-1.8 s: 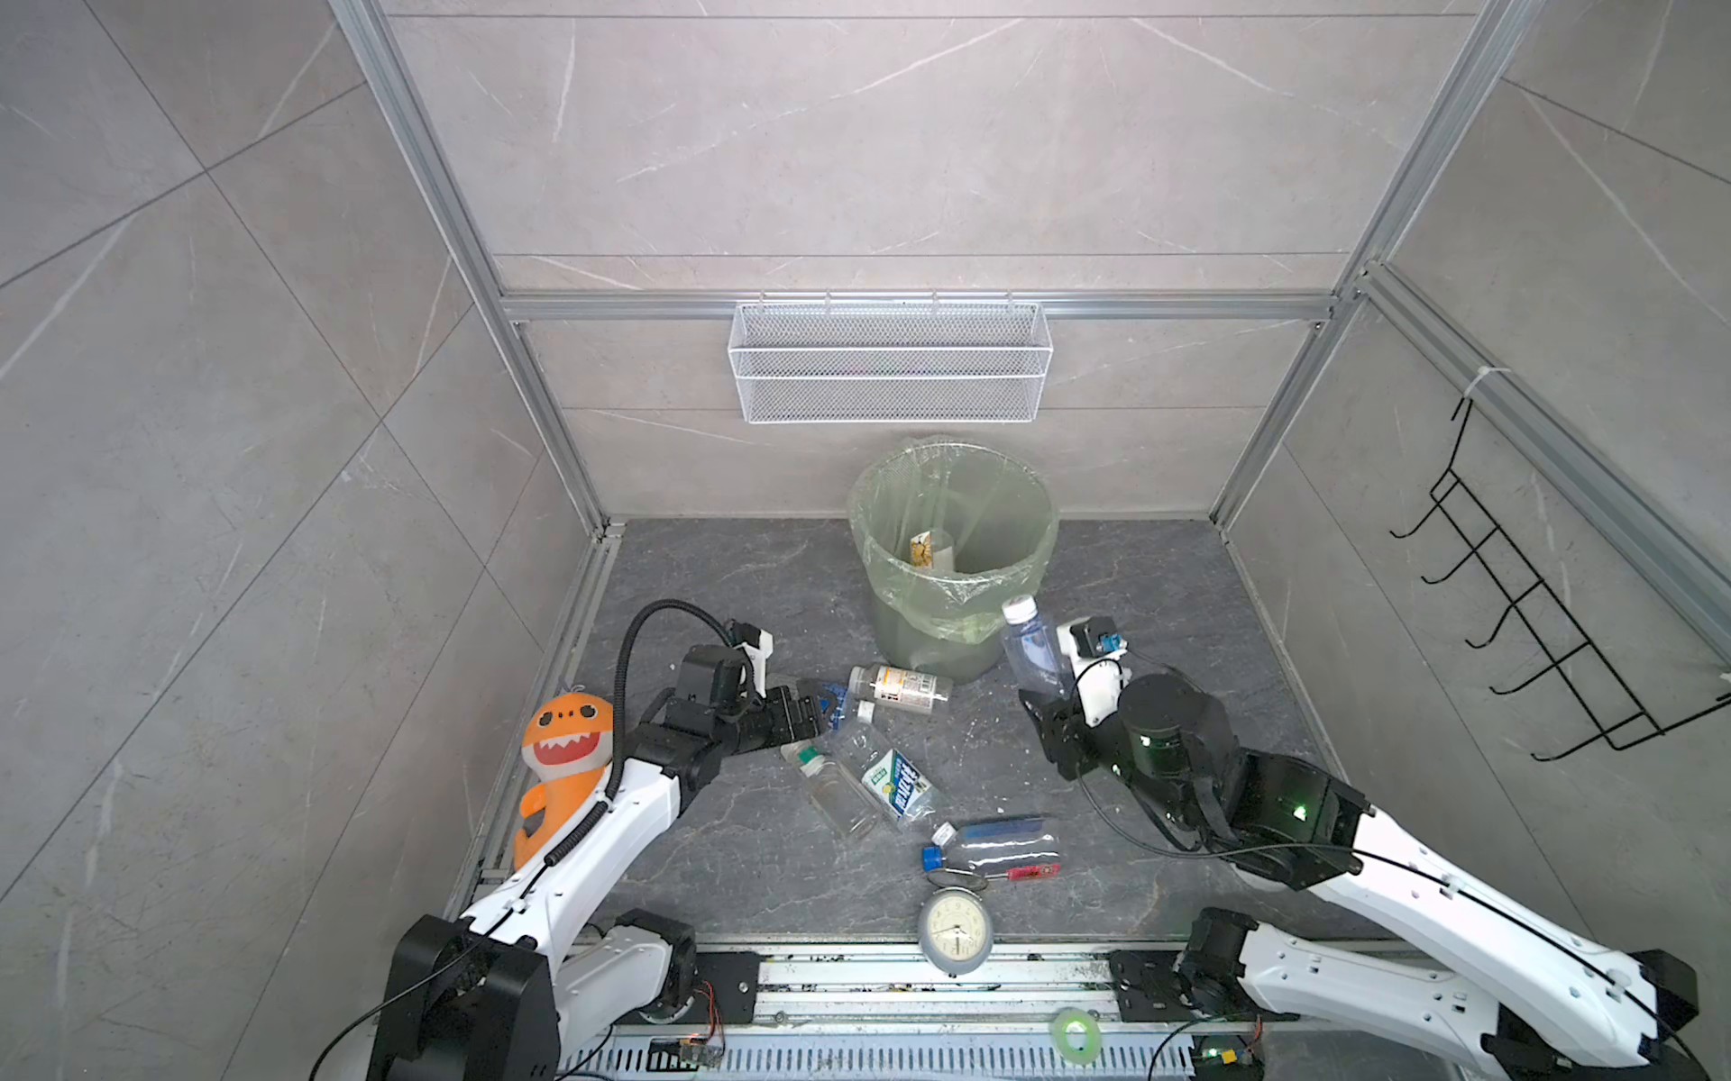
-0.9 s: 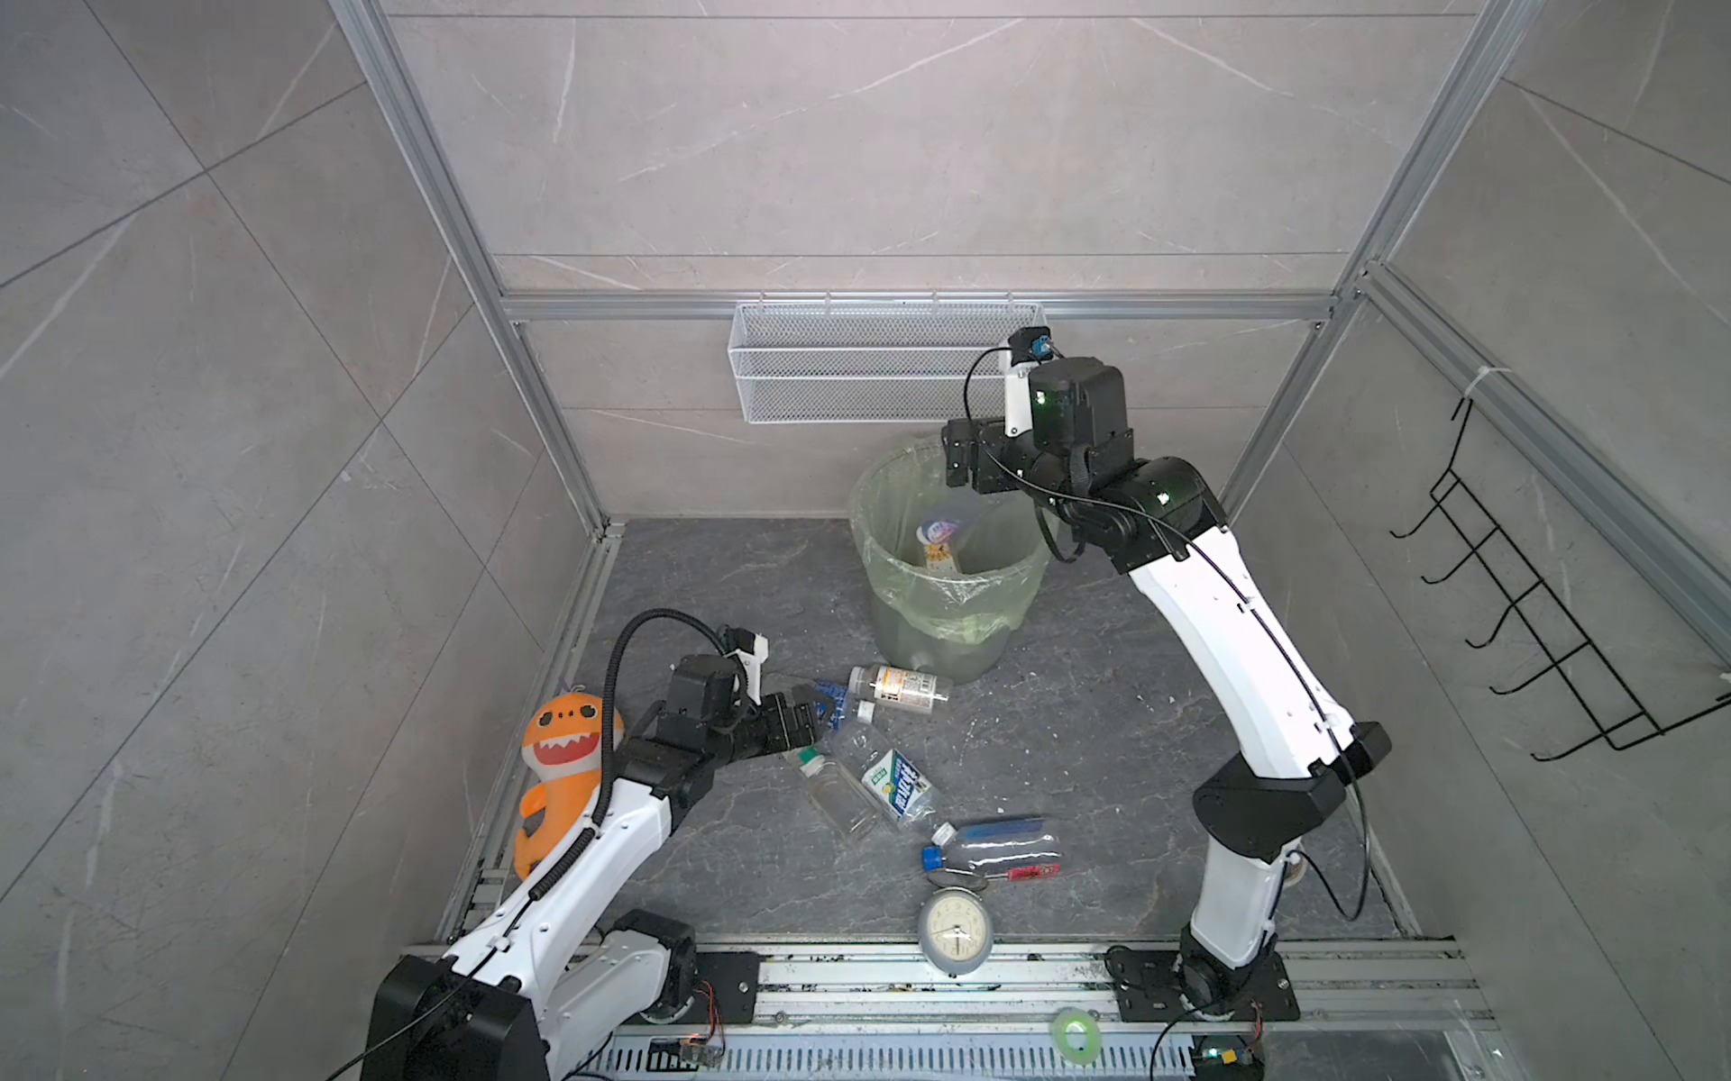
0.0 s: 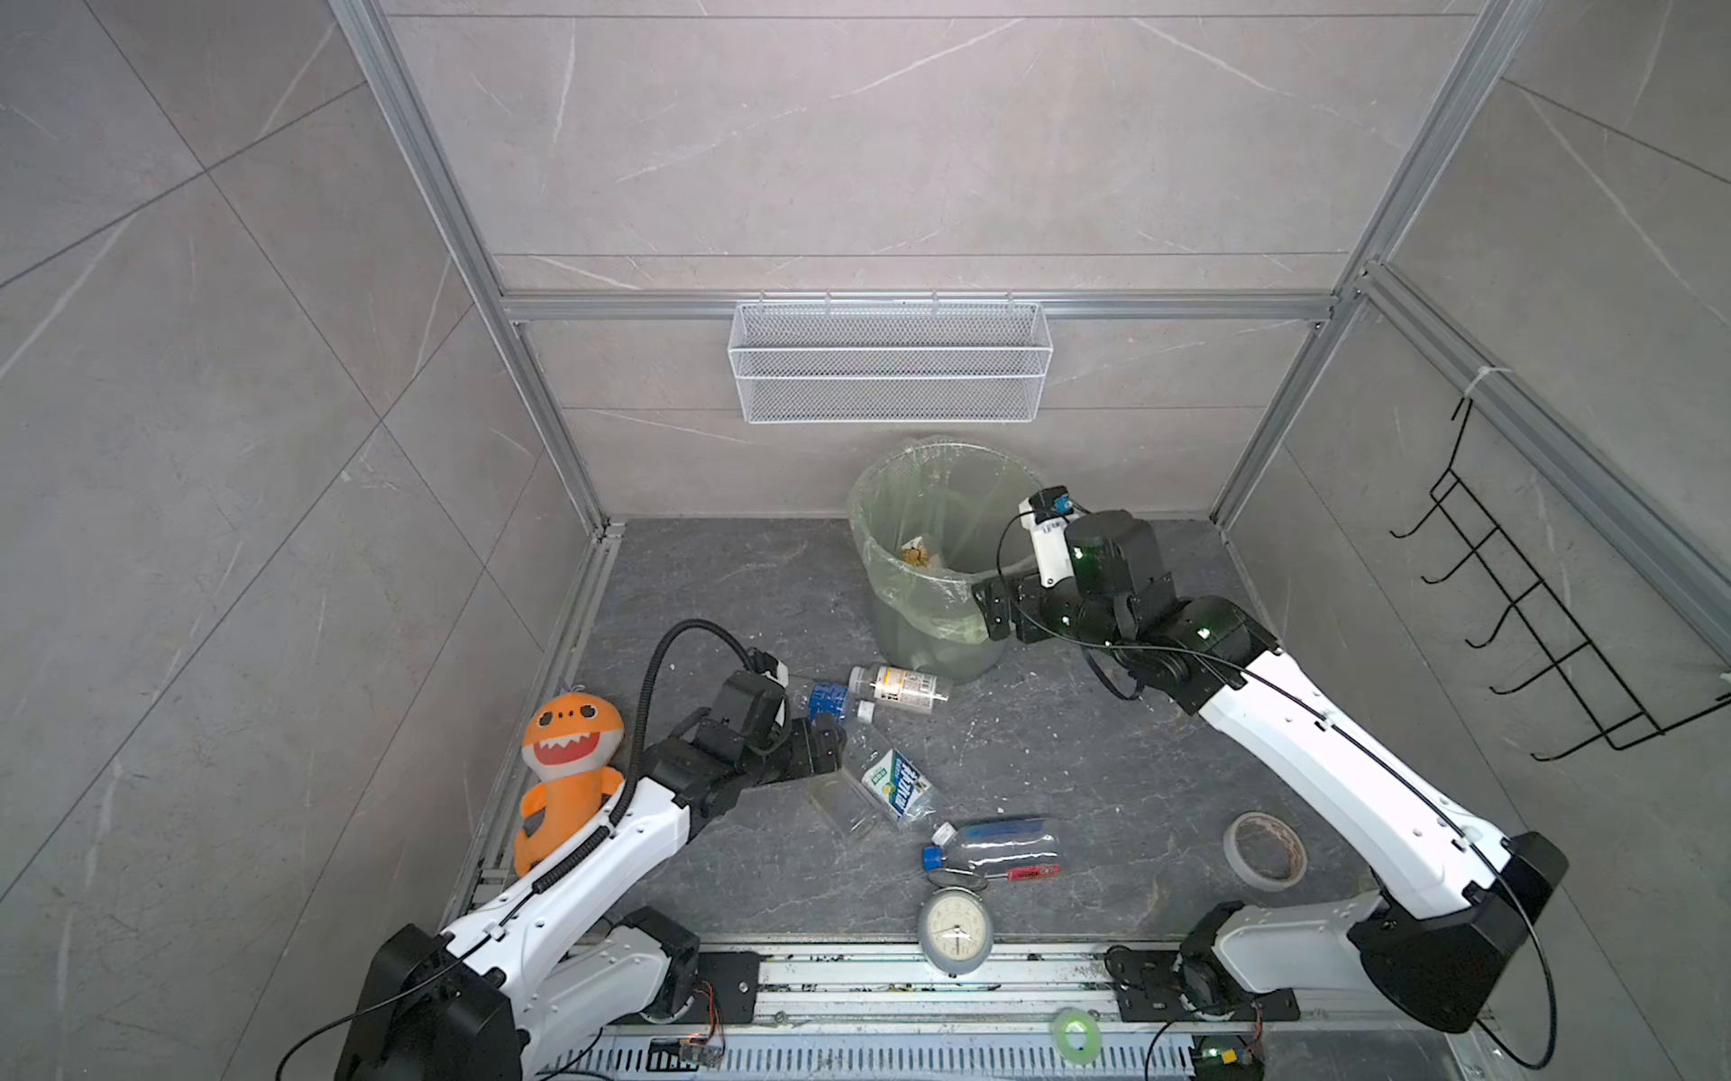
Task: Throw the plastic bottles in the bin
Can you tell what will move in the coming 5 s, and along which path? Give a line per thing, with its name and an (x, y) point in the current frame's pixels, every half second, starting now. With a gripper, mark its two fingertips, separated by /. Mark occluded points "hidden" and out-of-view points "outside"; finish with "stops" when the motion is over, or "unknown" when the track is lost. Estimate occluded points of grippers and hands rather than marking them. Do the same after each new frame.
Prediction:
clear bottle with green neck band: (836, 792) (836, 792) (836, 792) (831, 794) (821, 797) (810, 797) (809, 764) (820, 727) (839, 665) (923, 521) (932, 521)
left gripper: (841, 724)/(841, 762) (847, 741)/(841, 781) (852, 757)/(836, 798) (851, 773)/(816, 809) (849, 793)/(800, 816) (840, 806)/(784, 818) (831, 789)/(786, 800) (835, 758)/(801, 776) (857, 703)/(827, 721) (942, 479)/(933, 517) (899, 478)/(891, 520)
right gripper: (984, 627)/(974, 586) (997, 666)/(986, 627) (1006, 697)/(995, 659) (1007, 705)/(997, 667) (1009, 710)/(998, 672) (1011, 713)/(1000, 675) (1012, 716)/(1001, 678) (1012, 718)/(1001, 681) (1016, 719)/(1005, 681) (1019, 721)/(1006, 681) (1018, 736)/(999, 695)

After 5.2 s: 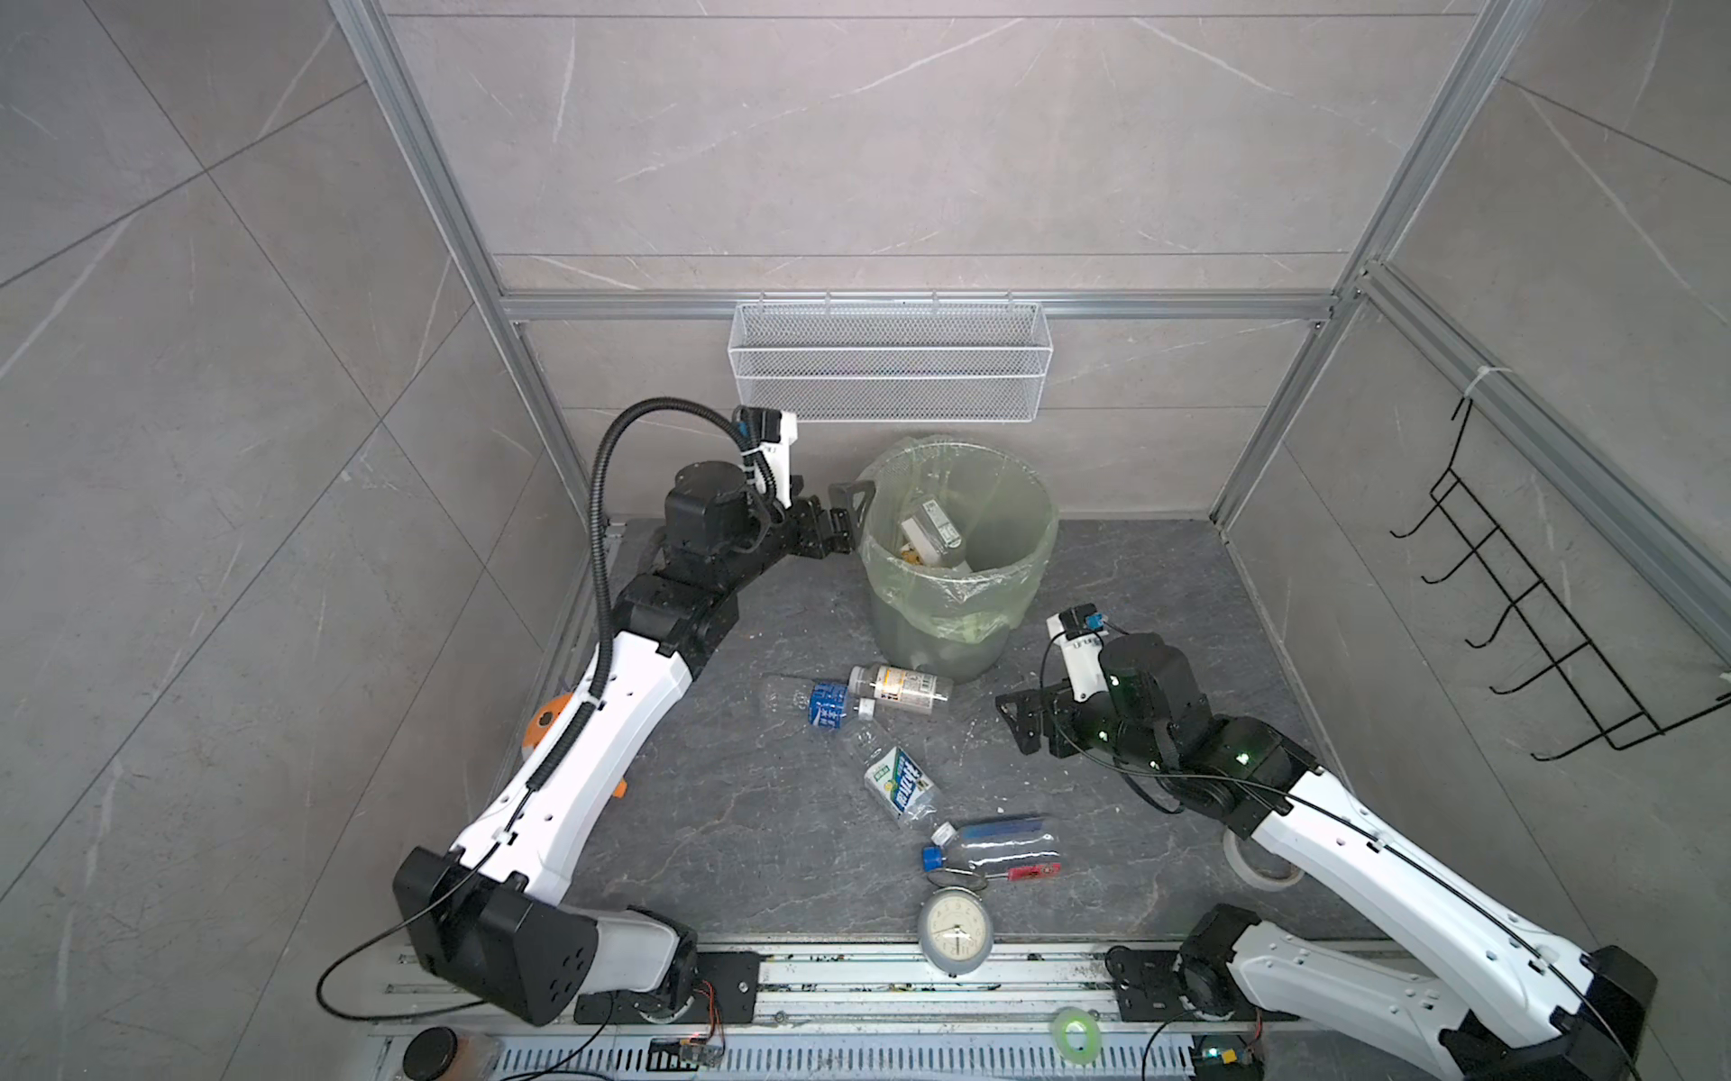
bottle with white, blue and green label: (890, 776) (890, 776) (890, 776) (890, 776) (890, 776) (890, 776) (890, 784) (900, 767) (917, 747) (965, 728) (1024, 707)
left gripper: (868, 495)/(860, 538) (849, 584)/(844, 622) (839, 633)/(830, 673) (815, 663)/(807, 701) (803, 679)/(795, 717) (798, 684)/(792, 722) (798, 689)/(792, 727) (802, 691)/(797, 728) (808, 695)/(802, 733) (834, 710)/(831, 745) (856, 713)/(851, 746)
right gripper: (1017, 743)/(995, 703) (974, 790)/(952, 751) (939, 811)/(918, 771) (904, 815)/(885, 776) (878, 813)/(870, 771) (868, 813)/(901, 778) (879, 816)/(917, 784) (897, 804)/(931, 777) (919, 790)/(952, 766) (955, 764)/(998, 750) (1008, 739)/(1054, 731)

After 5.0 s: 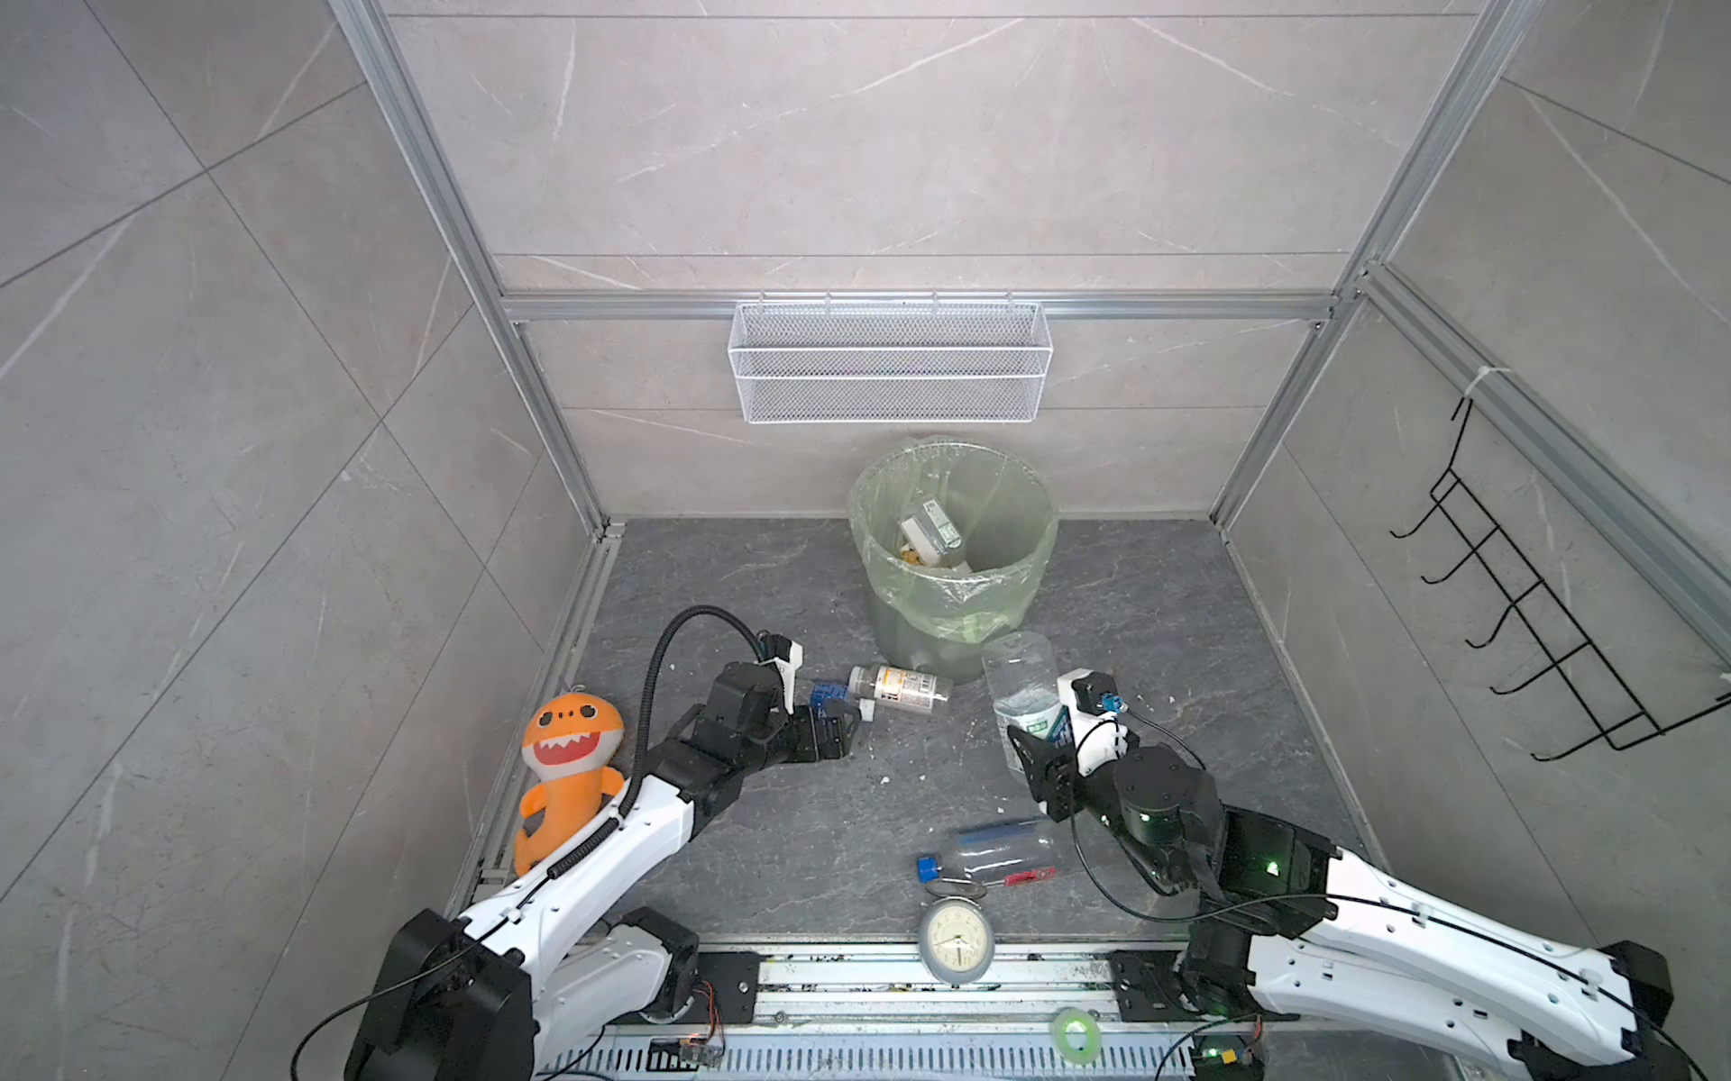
bottle with white, blue and green label: (1028, 705) (1020, 605) (986, 519) (990, 539) stops
left gripper: (857, 713)/(852, 746) (857, 713)/(852, 746) (857, 718)/(852, 751) (860, 719)/(854, 751) (884, 725)/(874, 759) (942, 755)/(923, 792) (995, 797)/(966, 835) (1022, 832)/(995, 873) (1022, 840)/(1009, 895) (1017, 840)/(1007, 895) (1003, 837)/(1002, 890)
right gripper: (1012, 738)/(1057, 730) (995, 646)/(1047, 635) (945, 476)/(956, 435) (970, 513)/(965, 465) (1009, 605)/(998, 560) (1033, 671)/(1023, 628) (1071, 695)/(1066, 654) (1090, 703)/(1087, 668) stops

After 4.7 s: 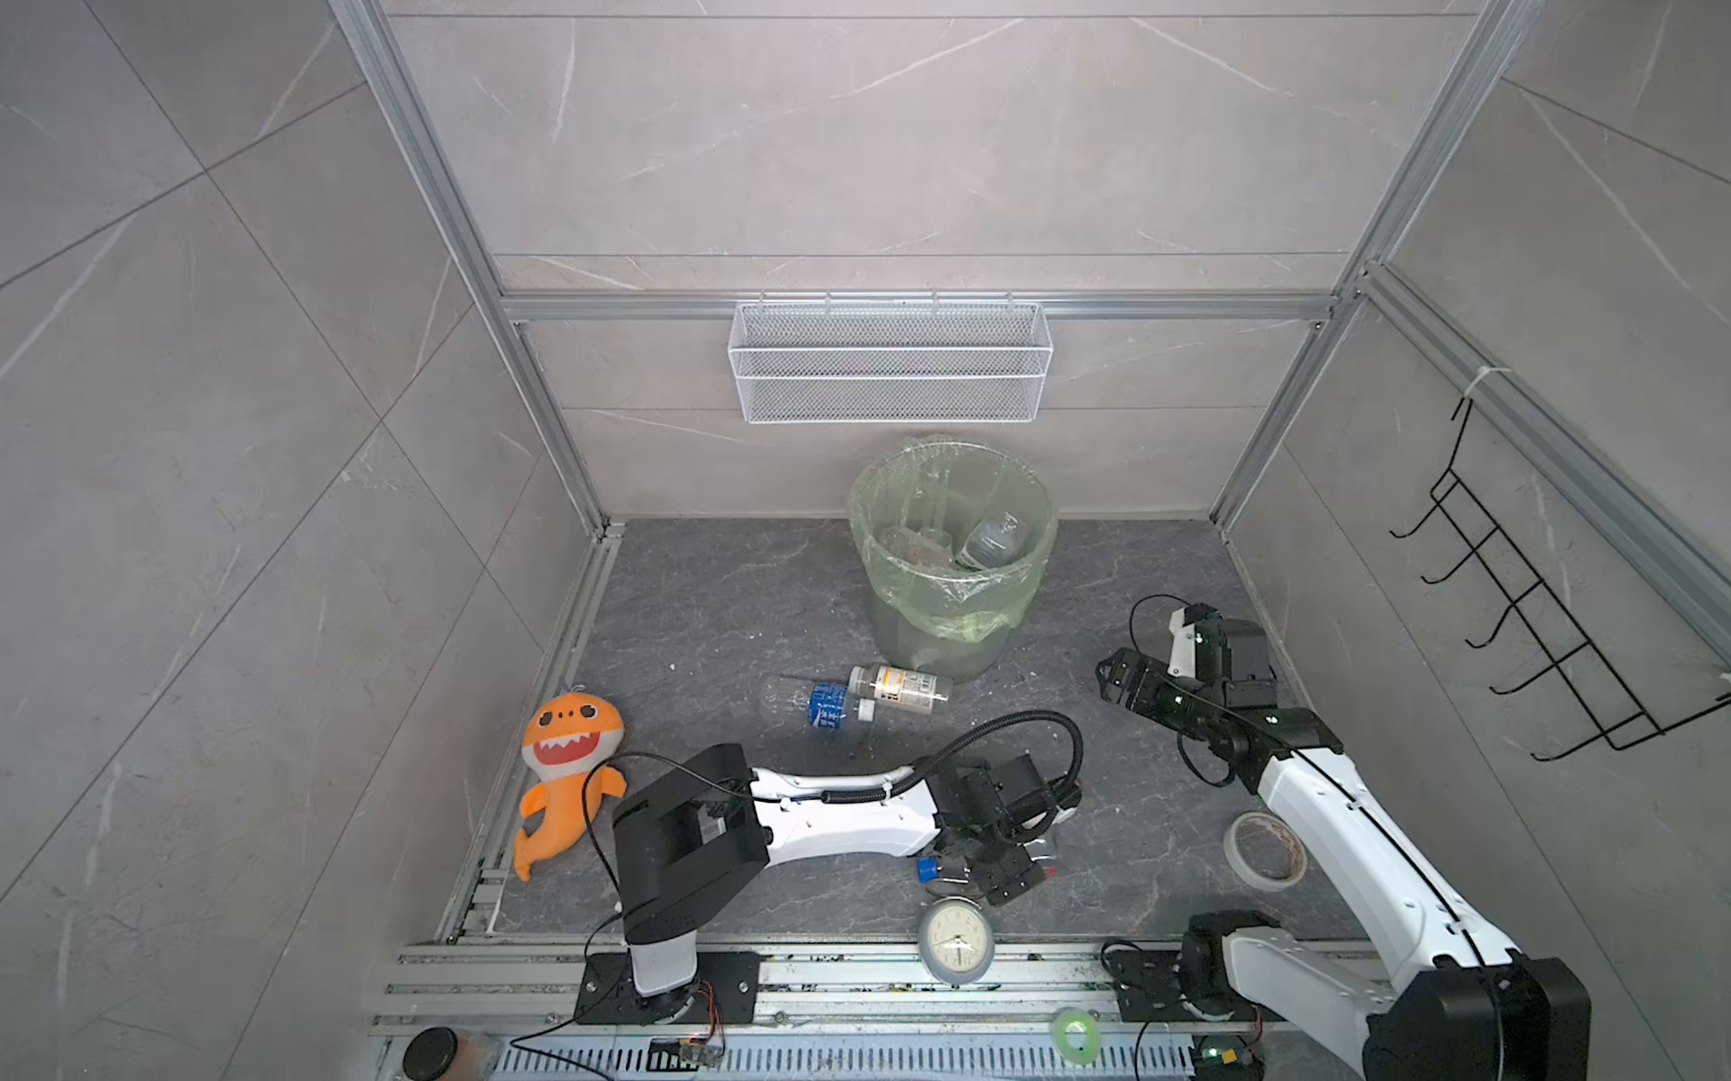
square bottle with blue cap: (987, 854) (984, 851) (969, 833) (923, 795) (872, 756) (855, 709) (908, 551) (939, 498) (935, 520) stops
left gripper: (1012, 840)/(1006, 895) (998, 835)/(999, 888) (976, 818)/(983, 869) (923, 784)/(941, 829) (859, 753)/(888, 789) (837, 713)/(871, 741) (913, 518)/(919, 562) (943, 445)/(928, 498) (896, 498)/(884, 547) (839, 541)/(834, 586) (782, 583)/(784, 625)
right gripper: (1101, 695)/(1098, 662) (1101, 695)/(1098, 662) (1101, 695)/(1097, 663) (1100, 693)/(1093, 664) (1097, 692)/(1089, 662) (1094, 692)/(1086, 662) (1091, 692)/(1081, 662) (1079, 698)/(1065, 665) (1032, 719)/(1014, 684) (966, 746)/(945, 711) (900, 773)/(876, 738)

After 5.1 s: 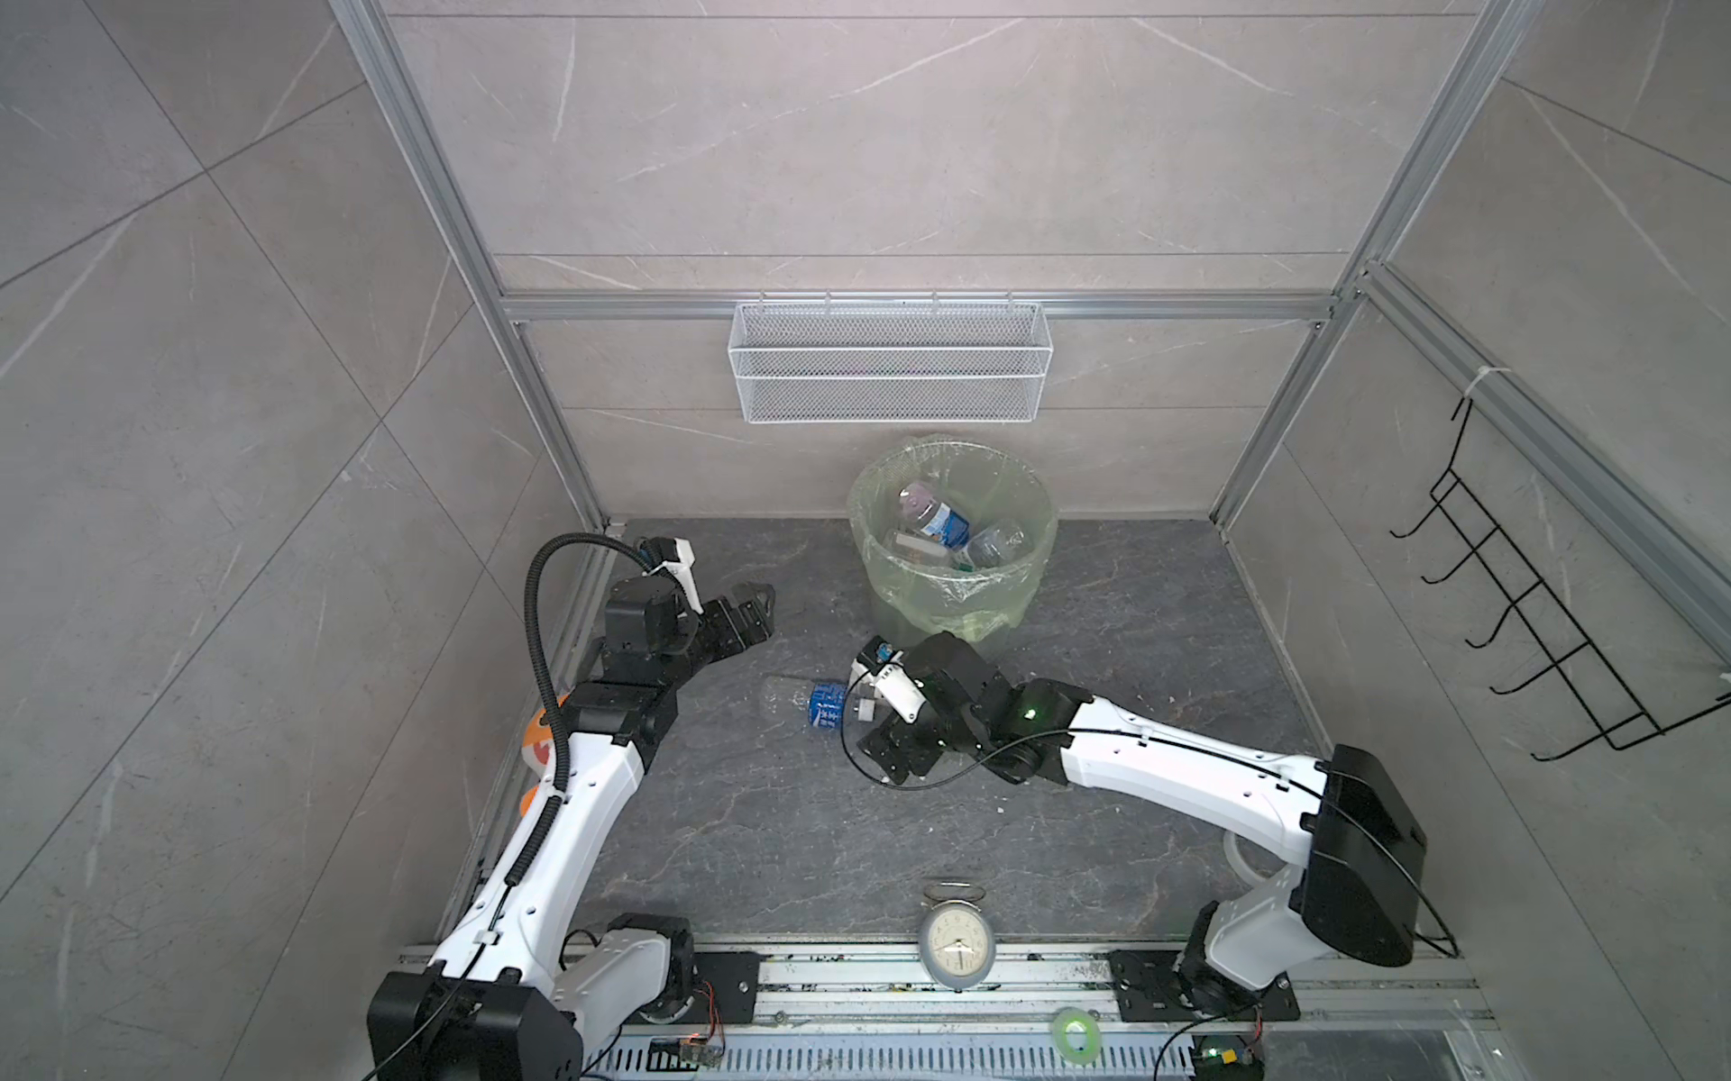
clear bottle with blue label: (817, 703) (817, 703) (817, 703) (817, 705) (817, 712) (841, 727) (897, 744) (955, 737) (996, 718) (1003, 567) (950, 526)
left gripper: (771, 592)/(774, 632) (750, 617)/(756, 654) (730, 638)/(740, 673) (722, 649)/(731, 684) (727, 649)/(735, 684) (736, 651)/(740, 688) (776, 661)/(771, 701) (831, 681)/(825, 721) (851, 686)/(846, 724) stops
right gripper: (887, 778)/(863, 743) (835, 763)/(809, 730) (805, 750)/(778, 718) (798, 744)/(776, 710) (807, 750)/(799, 712) (833, 764)/(836, 729) (887, 777)/(902, 746) (944, 776)/(975, 756) (976, 752)/(1016, 740) (969, 604)/(1019, 595) (948, 509)/(960, 470)

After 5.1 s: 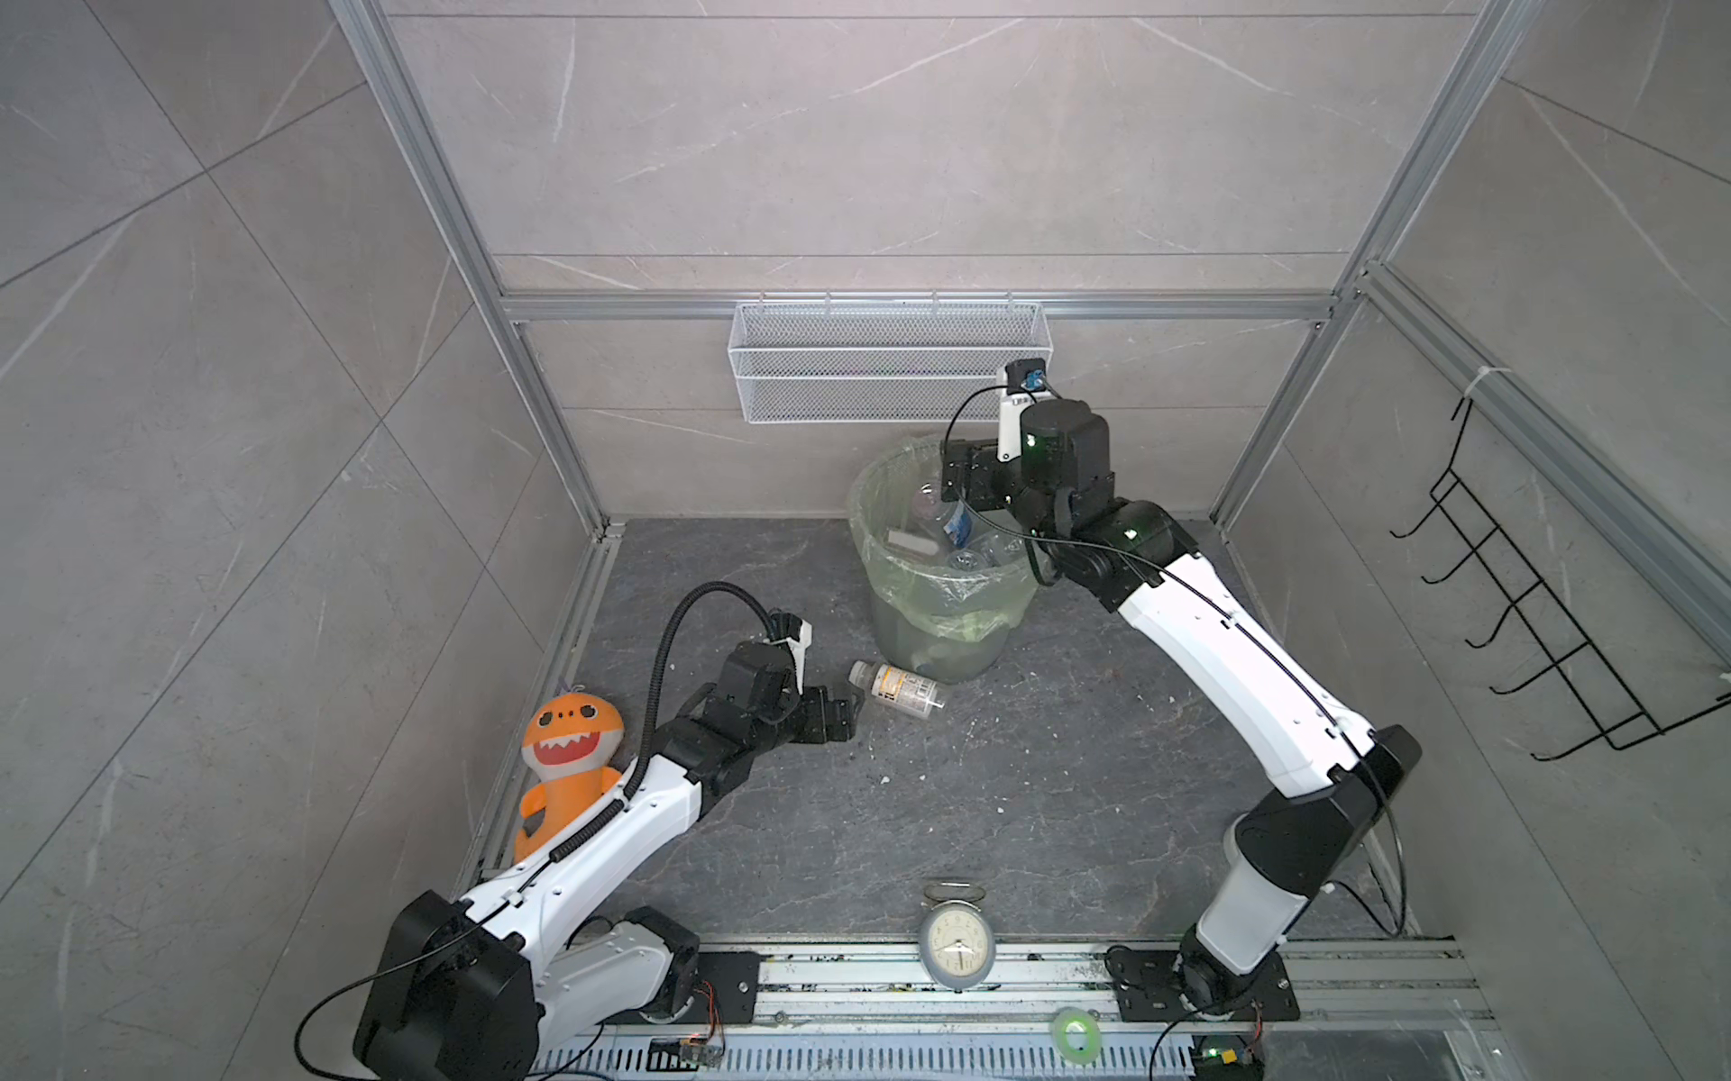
small bottle with white and orange label: (901, 689) (901, 689) (901, 689) (901, 689) (901, 689) (901, 689) (895, 695) (893, 697) (885, 706) (897, 724) (928, 719)
left gripper: (860, 692)/(855, 730) (865, 692)/(860, 730) (871, 678)/(865, 718) (869, 675)/(863, 715) (855, 671)/(847, 711) (828, 676)/(819, 713) (819, 678)/(811, 719) (819, 681)/(811, 722) (820, 681)/(812, 722) (824, 685)/(819, 725) (838, 692)/(830, 732)
right gripper: (944, 495)/(947, 449) (979, 584)/(971, 538) (961, 693)/(943, 648) (958, 757)/(943, 712) (929, 764)/(913, 724) (895, 746)/(879, 708) (876, 743)/(871, 700) (874, 740)/(882, 697) (870, 741)/(890, 706) (890, 759)/(912, 728) (928, 759)/(952, 735)

